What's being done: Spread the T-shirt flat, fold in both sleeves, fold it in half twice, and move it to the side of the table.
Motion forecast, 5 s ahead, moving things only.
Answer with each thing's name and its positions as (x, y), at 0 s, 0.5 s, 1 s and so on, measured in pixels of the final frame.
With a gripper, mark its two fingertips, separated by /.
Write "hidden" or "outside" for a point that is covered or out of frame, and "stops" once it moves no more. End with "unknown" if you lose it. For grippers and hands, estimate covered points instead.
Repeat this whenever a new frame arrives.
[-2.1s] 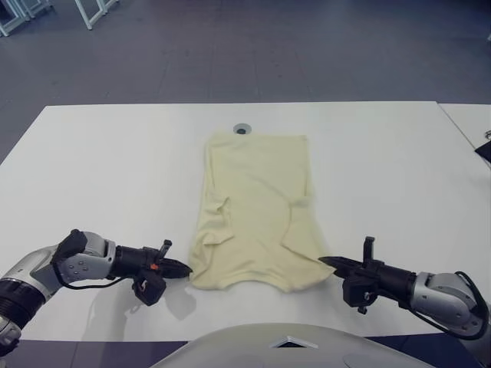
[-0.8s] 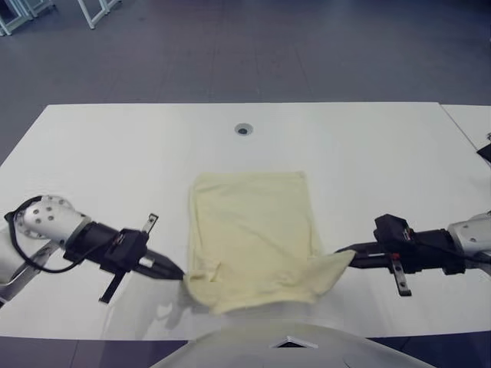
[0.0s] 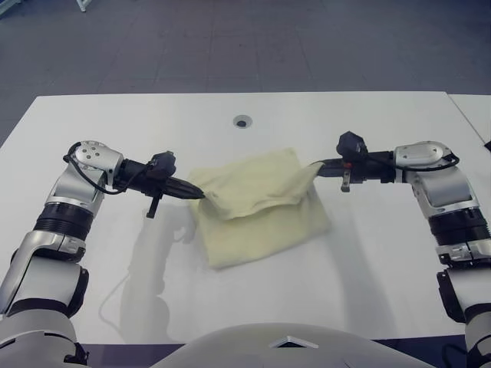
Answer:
pale yellow T-shirt: (257, 209) (256, 198) (255, 192) (255, 189) (253, 187) (250, 195) (246, 208) (246, 214) (247, 223) (255, 229) (270, 220)
left gripper: (204, 193)/(205, 197) (201, 177)/(202, 181) (206, 179)/(207, 183) (199, 177)/(201, 183) (199, 133)/(209, 152) (210, 145)/(218, 176) (217, 168)/(220, 206) (209, 172)/(211, 212) (201, 173)/(202, 214) (219, 159)/(212, 195) (258, 135)/(243, 170)
right gripper: (313, 163)/(313, 173) (304, 140)/(305, 148) (288, 136)/(287, 143) (294, 123)/(288, 130) (323, 130)/(306, 144) (322, 160)/(307, 189) (313, 184)/(302, 222) (312, 172)/(300, 208) (311, 170)/(299, 207) (307, 185)/(298, 228) (306, 169)/(292, 216)

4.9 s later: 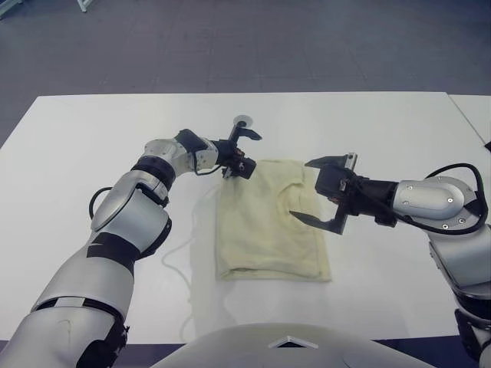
pale yellow T-shirt: (271, 222) (265, 215) (260, 210) (257, 209) (257, 209) (257, 209) (259, 229) (259, 253) (258, 239) (253, 231) (254, 223)
left gripper: (262, 138)/(245, 172) (239, 124)/(234, 164) (218, 131)/(221, 175) (210, 210)/(203, 248) (215, 234)/(207, 257) (219, 248)/(213, 255) (209, 252)/(205, 259) (199, 256)/(196, 265) (200, 218)/(200, 227) (192, 209)/(196, 218) (196, 200)/(200, 208)
right gripper: (305, 164)/(288, 212) (311, 188)/(304, 234) (312, 211)/(313, 253) (292, 227)/(298, 258) (293, 244)/(296, 259) (295, 247)/(298, 255) (304, 245)/(305, 254) (315, 237)/(311, 248) (299, 195)/(294, 205) (289, 185)/(285, 194) (284, 177)/(280, 186)

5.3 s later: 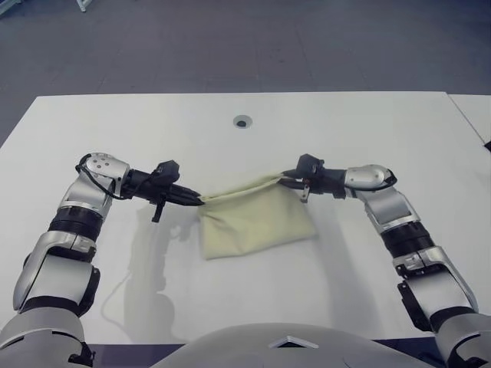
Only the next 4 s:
pale yellow T-shirt: (255, 219) (255, 219) (250, 215) (234, 209) (230, 209) (249, 203) (324, 173) (357, 166) (362, 173)
left gripper: (201, 195)/(205, 203) (190, 153)/(197, 169) (216, 187)/(218, 194) (197, 185)/(199, 192) (187, 163)/(194, 186) (174, 162)/(185, 198) (158, 114)/(183, 151) (161, 94)/(194, 130) (176, 93)/(215, 126)
right gripper: (282, 173)/(277, 181) (305, 125)/(290, 139) (275, 186)/(268, 198) (277, 160)/(259, 180) (248, 168)/(240, 179) (254, 184)/(255, 187) (346, 160)/(345, 165) (385, 139)/(388, 143) (388, 119)/(398, 121)

